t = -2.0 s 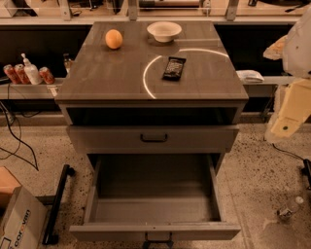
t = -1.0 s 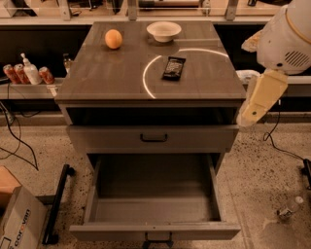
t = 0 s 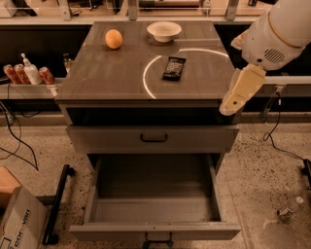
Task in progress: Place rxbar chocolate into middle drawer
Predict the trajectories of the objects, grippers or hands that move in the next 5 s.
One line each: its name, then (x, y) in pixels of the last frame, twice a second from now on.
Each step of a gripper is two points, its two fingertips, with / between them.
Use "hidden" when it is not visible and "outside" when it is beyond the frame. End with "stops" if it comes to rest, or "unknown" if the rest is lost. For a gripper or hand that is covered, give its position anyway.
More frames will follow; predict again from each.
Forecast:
black rxbar chocolate bar: (174, 69) (174, 69) (174, 69) (174, 69) (174, 69) (174, 69) (174, 70) (171, 73) (173, 69) (177, 67) (180, 72)
robot gripper with yellow fingers: (223, 112)/(232, 44) (203, 111)/(217, 50) (184, 99)/(203, 46) (173, 91)/(191, 45) (166, 88)/(182, 48) (166, 85)/(180, 51) (166, 85)/(179, 55) (167, 80)/(174, 61) (170, 75)/(175, 57) (174, 71)/(178, 55) (181, 69)/(180, 64)

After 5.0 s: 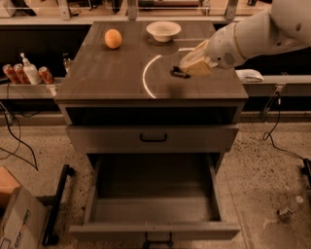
robot gripper with yellow fingers: (181, 69)/(180, 64) (179, 92)/(181, 87) (175, 122)/(176, 116) (172, 119)/(173, 114) (166, 128)/(176, 98) (163, 138)/(182, 81) (160, 134)/(180, 79) (156, 120)/(179, 70) (156, 105)/(184, 61) (160, 90)/(189, 54) (164, 78)/(193, 48)

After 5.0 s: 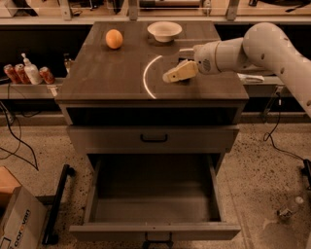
black rxbar chocolate bar: (183, 70) (183, 70) (183, 70) (180, 68) (177, 66) (176, 66) (176, 66) (160, 62) (138, 56) (135, 78) (143, 111)
robot gripper with yellow fingers: (164, 78)/(193, 48) (167, 78)/(196, 51) (169, 79)/(197, 53) (173, 75)/(191, 58) (176, 71)/(184, 63) (177, 71)/(184, 63) (177, 71)/(184, 63) (163, 66)/(167, 55) (143, 57)/(144, 43) (139, 78)/(139, 64) (146, 111)/(147, 97)

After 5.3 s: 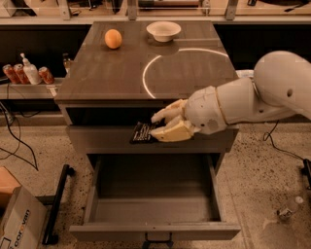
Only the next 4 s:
black rxbar chocolate bar: (147, 133) (159, 150) (163, 160) (164, 169) (165, 177) (164, 193) (166, 205) stops
robot gripper with yellow fingers: (151, 133)/(152, 120) (162, 151)/(164, 140) (166, 162)/(169, 152) (167, 170)/(169, 160) (168, 178)/(170, 168) (168, 192)/(170, 184) (169, 205)/(172, 197) stops

